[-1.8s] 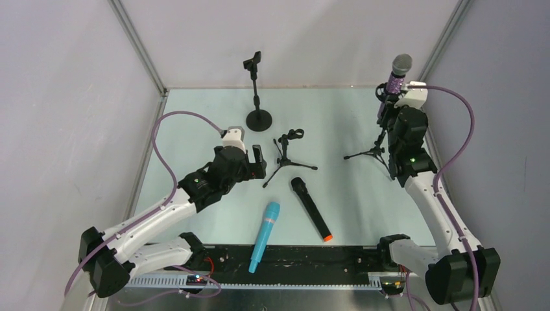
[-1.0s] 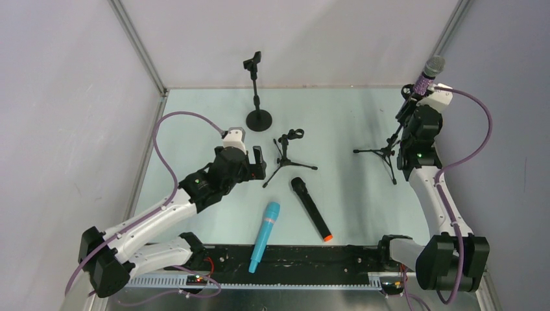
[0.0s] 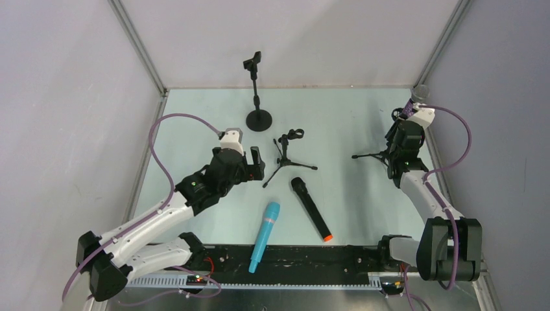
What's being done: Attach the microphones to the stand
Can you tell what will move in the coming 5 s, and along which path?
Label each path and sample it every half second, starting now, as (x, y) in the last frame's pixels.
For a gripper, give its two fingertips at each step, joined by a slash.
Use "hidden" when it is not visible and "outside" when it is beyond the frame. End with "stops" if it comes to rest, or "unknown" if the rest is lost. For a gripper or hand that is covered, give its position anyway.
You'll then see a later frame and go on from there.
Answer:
purple glitter microphone: (409, 112) (407, 116) (412, 123) (416, 127) stops
small black tripod stand with clip: (287, 157) (287, 157) (287, 157) (287, 157) (287, 157) (287, 157) (287, 157) (287, 157) (287, 157) (286, 157) (276, 163)
robot's right gripper: (397, 126)/(406, 130) (387, 123)/(411, 134) (378, 126)/(405, 134) (363, 125)/(394, 127) (330, 134)/(356, 127) (307, 137)/(321, 138) (300, 128)/(304, 138) (291, 126)/(292, 135) (288, 131)/(289, 135) (288, 132)/(289, 134) (276, 136)/(276, 138)

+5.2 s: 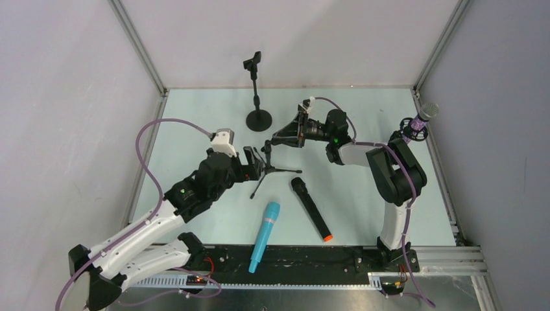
robot's left gripper: (238, 162)/(262, 161) (237, 162)/(261, 161) (237, 162)/(261, 161) (237, 162)/(261, 161) (237, 162)/(261, 161) (238, 163)/(262, 162) (241, 175)/(264, 175) (246, 196)/(267, 196) (251, 218)/(271, 218) (255, 230)/(277, 235) (254, 236)/(275, 244)
robot's right gripper: (273, 135)/(273, 138) (269, 143)/(269, 146) (270, 144)/(270, 147) (272, 143)/(274, 152) (275, 142)/(279, 154) (283, 130)/(288, 140) (290, 133)/(304, 137) (294, 147)/(313, 147) (293, 154)/(313, 153) stops

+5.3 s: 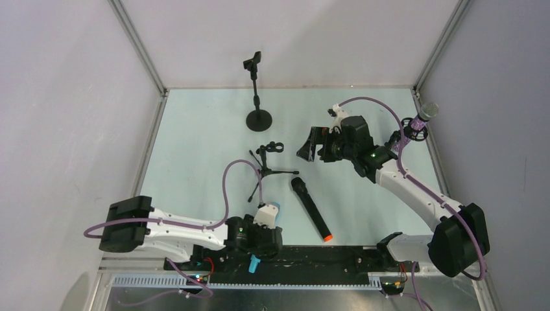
blue microphone: (265, 236) (267, 237) (270, 235) (281, 219) (294, 197) (302, 182) (294, 165) (292, 158) (297, 161) (302, 164) (303, 166)
robot's left gripper: (252, 240)/(271, 248) (261, 243)/(269, 247) (262, 242)/(270, 246) (273, 227)/(281, 230) (287, 202)/(296, 205) (298, 191)/(306, 194) (292, 176)/(298, 179) (294, 171)/(297, 175) (297, 172)/(299, 177) (302, 176)/(304, 181) (304, 179)/(306, 183)
robot's right gripper: (298, 153)/(317, 152) (301, 152)/(320, 151) (303, 150)/(322, 149) (306, 150)/(325, 148) (313, 150)/(332, 148) (324, 149)/(342, 148) (319, 155)/(333, 154) (310, 161)/(319, 153) (301, 169)/(302, 156) (296, 168)/(295, 156) (294, 162)/(293, 157)

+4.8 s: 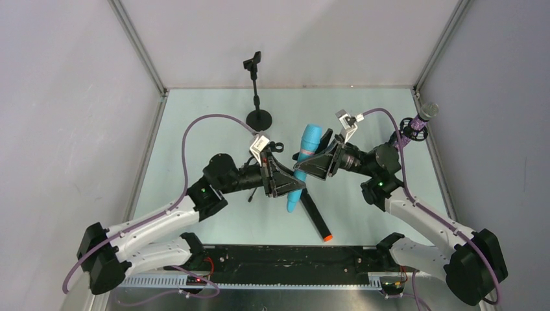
blue microphone: (303, 166) (303, 167) (309, 160) (313, 161) (310, 159) (312, 161) (312, 162) (313, 163) (312, 153) (310, 140) (303, 129)
robot's left gripper: (303, 178)/(305, 183) (304, 179)/(306, 183) (291, 163)/(301, 169) (287, 158)/(297, 162) (285, 163)/(297, 167) (290, 168)/(306, 174) (277, 166)/(297, 172) (251, 152)/(274, 156) (252, 128)/(277, 130) (246, 126)/(265, 119) (229, 155)/(245, 142)
robot's right gripper: (294, 164)/(293, 156) (294, 161)/(293, 157) (300, 158)/(303, 153) (303, 157)/(306, 153) (303, 154)/(305, 150) (301, 154)/(303, 151) (300, 155)/(303, 152) (301, 157)/(304, 154) (312, 142)/(315, 140) (310, 131)/(314, 129) (292, 123)/(296, 120)

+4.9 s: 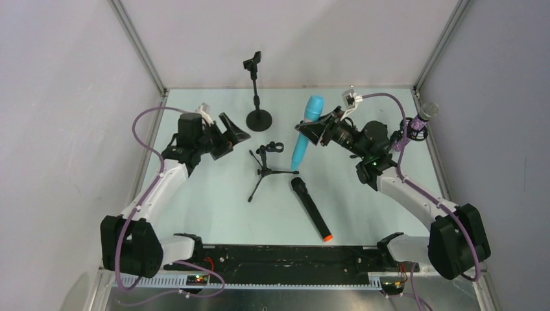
blue microphone: (307, 131) (295, 123) (288, 120) (284, 120) (282, 121) (280, 122) (281, 124) stops
robot's left gripper: (233, 148)/(249, 135) (220, 166)/(239, 155) (202, 170)/(225, 163) (197, 167)/(222, 165) stops
robot's right gripper: (297, 125)/(301, 121) (284, 119)/(288, 113) (277, 116)/(281, 109) (272, 115)/(278, 108) (270, 117)/(276, 109) (268, 121)/(273, 113) (268, 123)/(274, 115) stops

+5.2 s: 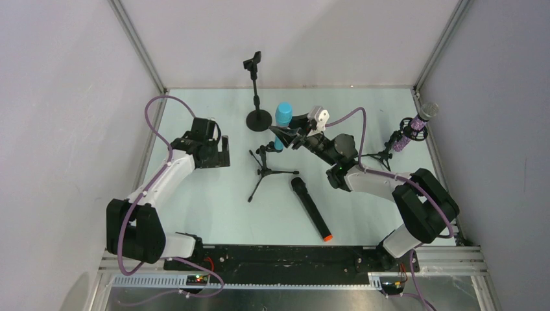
robot's left gripper: (200, 165)/(225, 164) (200, 165)/(225, 164) (200, 165)/(225, 164) (200, 165)/(225, 163) (205, 160)/(230, 159) (226, 144)/(247, 148) (255, 142)/(269, 160) (258, 131)/(271, 154) (264, 140)/(272, 154) (268, 146)/(272, 154) (265, 146)/(269, 154)
robot's right gripper: (269, 126)/(275, 118) (269, 126)/(274, 118) (266, 149)/(276, 133) (268, 155)/(281, 134) (282, 159)/(296, 139) (295, 168)/(310, 148) (297, 171)/(311, 152) (299, 173)/(314, 154) stops

